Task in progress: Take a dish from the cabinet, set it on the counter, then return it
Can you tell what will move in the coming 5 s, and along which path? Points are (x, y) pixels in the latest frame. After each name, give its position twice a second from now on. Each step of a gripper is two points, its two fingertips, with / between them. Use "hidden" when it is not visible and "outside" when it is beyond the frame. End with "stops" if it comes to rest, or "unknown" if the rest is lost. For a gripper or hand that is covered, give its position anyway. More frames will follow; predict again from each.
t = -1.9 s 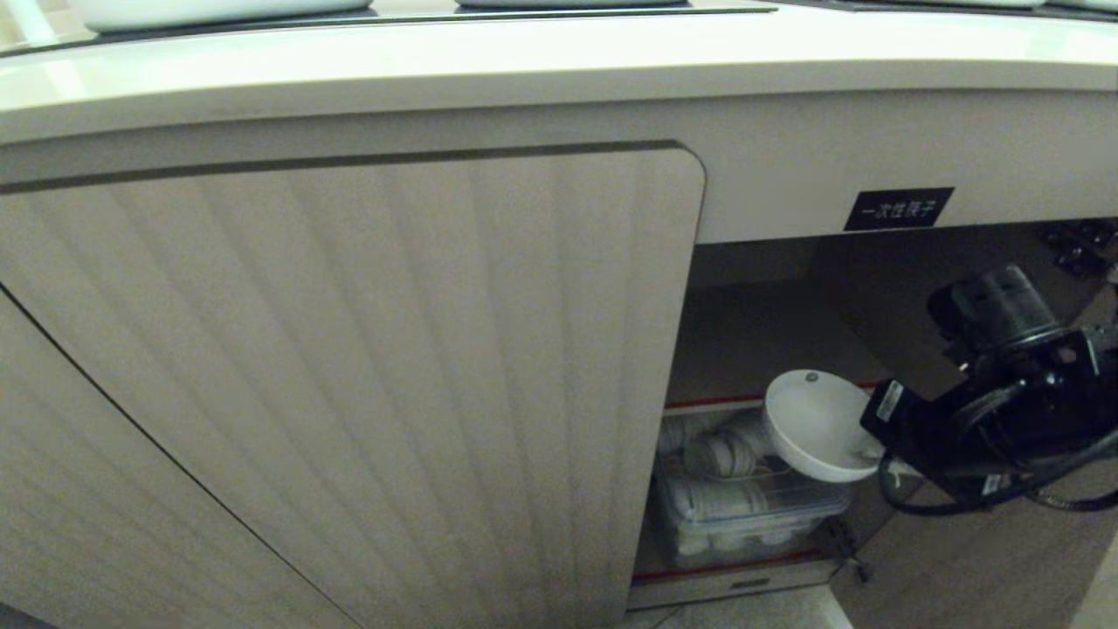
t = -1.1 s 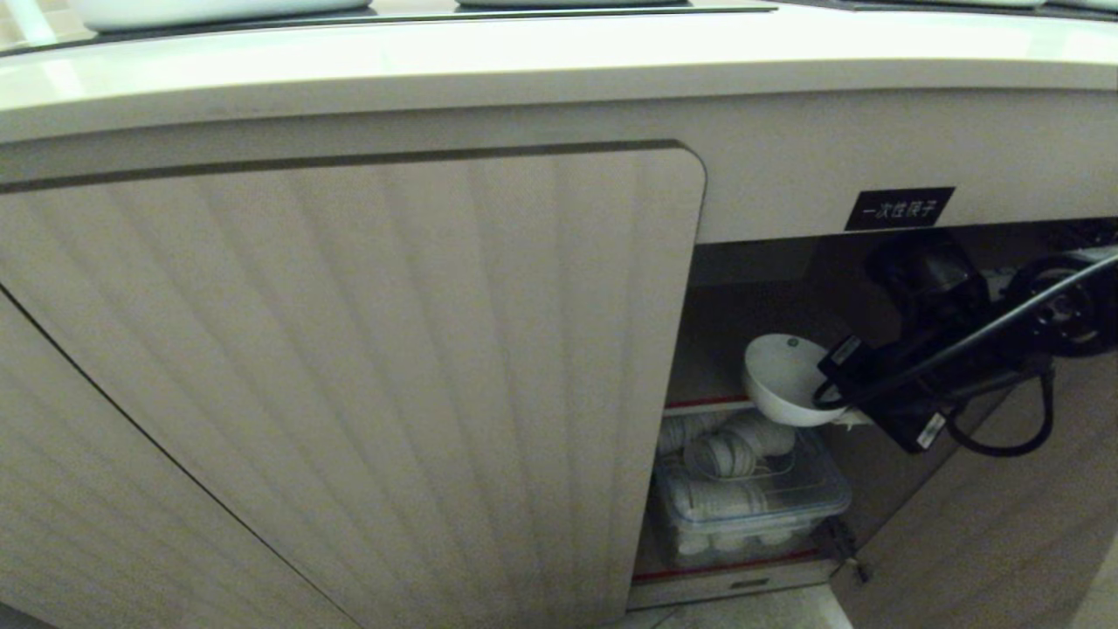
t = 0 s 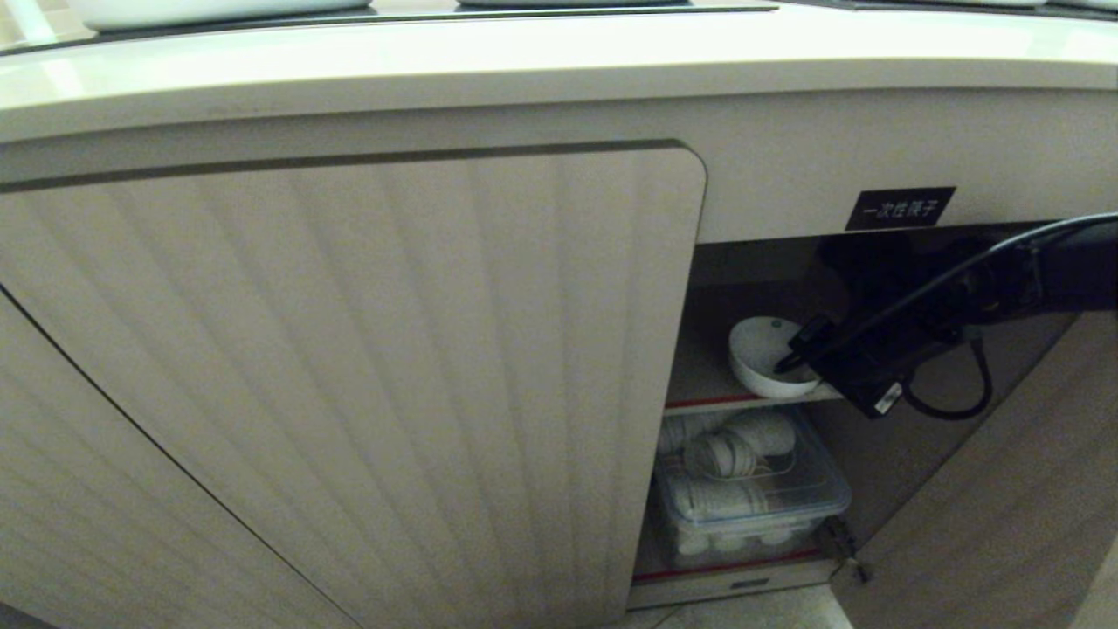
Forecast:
white bowl: (774, 356) (769, 358) (769, 358) (765, 353) (762, 349) stops
robot's right gripper: (791, 379)/(797, 385) (785, 380)/(791, 386) (784, 380)/(790, 386) (781, 374)/(787, 379) (778, 370)/(783, 375) (775, 366)/(781, 371) (773, 364)/(778, 370) (768, 364)/(773, 369) (755, 352)/(785, 383) (753, 345)/(799, 390) (752, 343)/(807, 390)

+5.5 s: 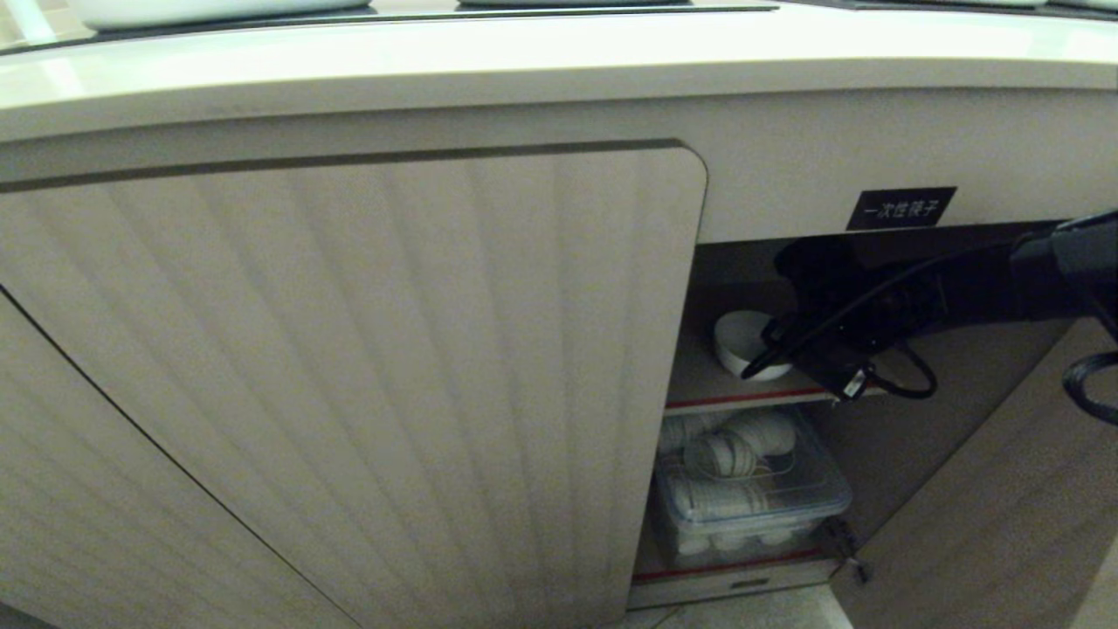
robot's right gripper: (756, 343)/(818, 387) (760, 335)/(828, 374) (758, 326)/(832, 351) (764, 300)/(842, 316) (774, 309)/(847, 314) (818, 322)/(821, 322) (833, 335)/(837, 335) (850, 358)/(853, 358) (894, 382)/(898, 382) (998, 475)/(1002, 475) (1099, 560)/(1104, 560)

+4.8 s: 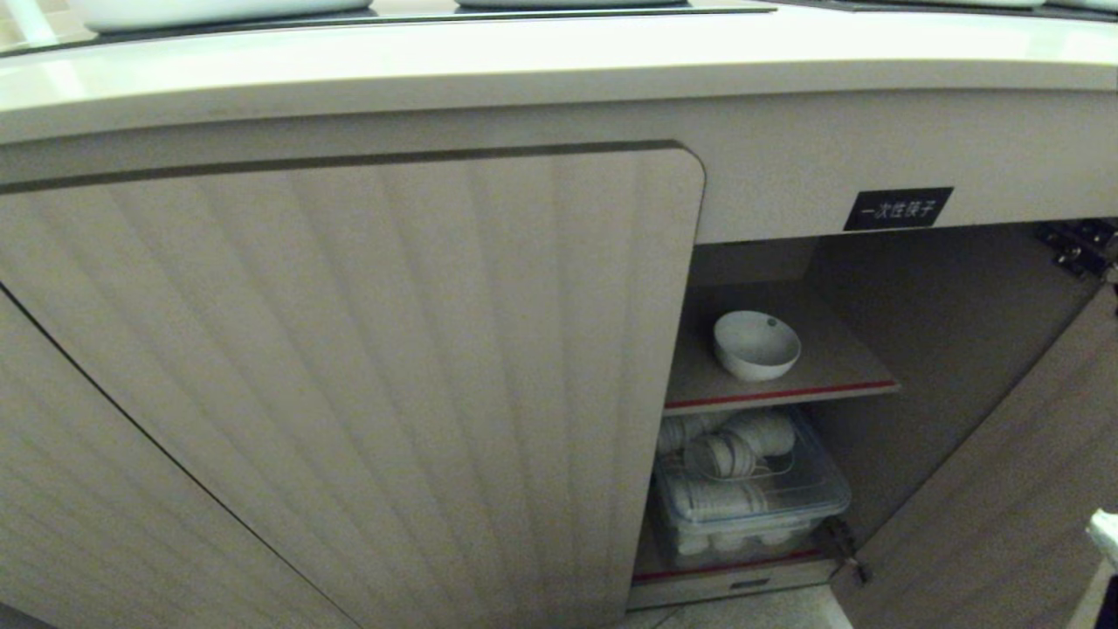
white bowl: (756, 346) (756, 346) (756, 346) (756, 346) (756, 346) (756, 346) (756, 346) (756, 346) (756, 346) (754, 339) (743, 312)
beige ribbed cabinet door: (1034, 510) (1034, 510) (1034, 510) (1034, 510) (1034, 510) (1034, 510) (1034, 510) (1034, 510) (1034, 510) (1033, 503) (1027, 467)
robot's right gripper: (1076, 521)/(1081, 521) (1099, 620)/(1104, 619) outside outside outside stops

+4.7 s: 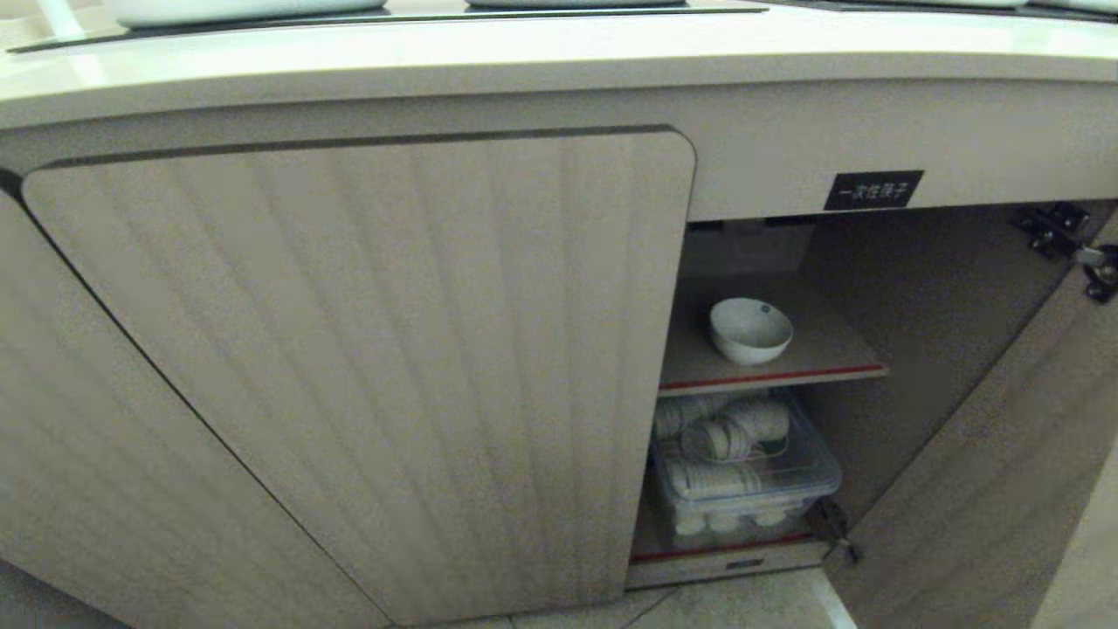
white bowl: (749, 330) (738, 296) (729, 269) (724, 253) (723, 252) (723, 252) (723, 252) (720, 253) (690, 256) (663, 257) (659, 257)
beige ribbed cabinet door: (1031, 493) (1024, 444) (1014, 401) (1003, 377) (1003, 376) (1003, 376) (1003, 376) (1001, 376) (983, 372) (963, 365) (959, 363)

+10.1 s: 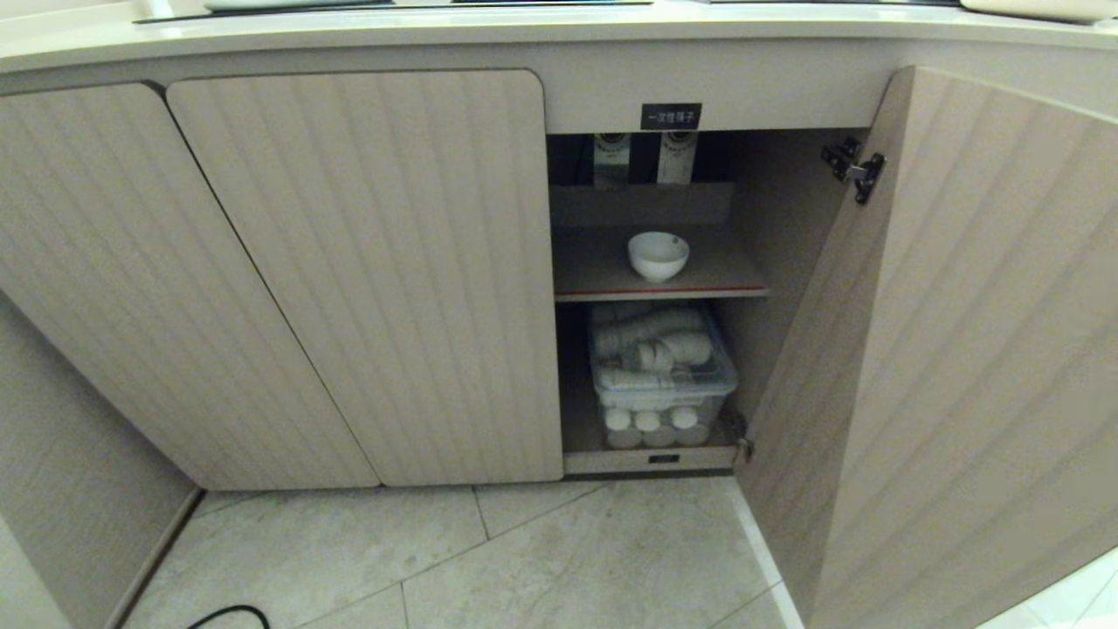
beige ribbed cabinet door: (959, 363) (959, 363) (959, 363) (956, 363) (952, 365) (946, 365) (941, 366) (936, 367) (931, 368) (926, 369) (922, 369)
robot's right gripper: outside outside outside outside outside outside outside outside (1102, 425)/(1105, 423) (1068, 417)/(1071, 416) (1030, 400)/(1033, 399)

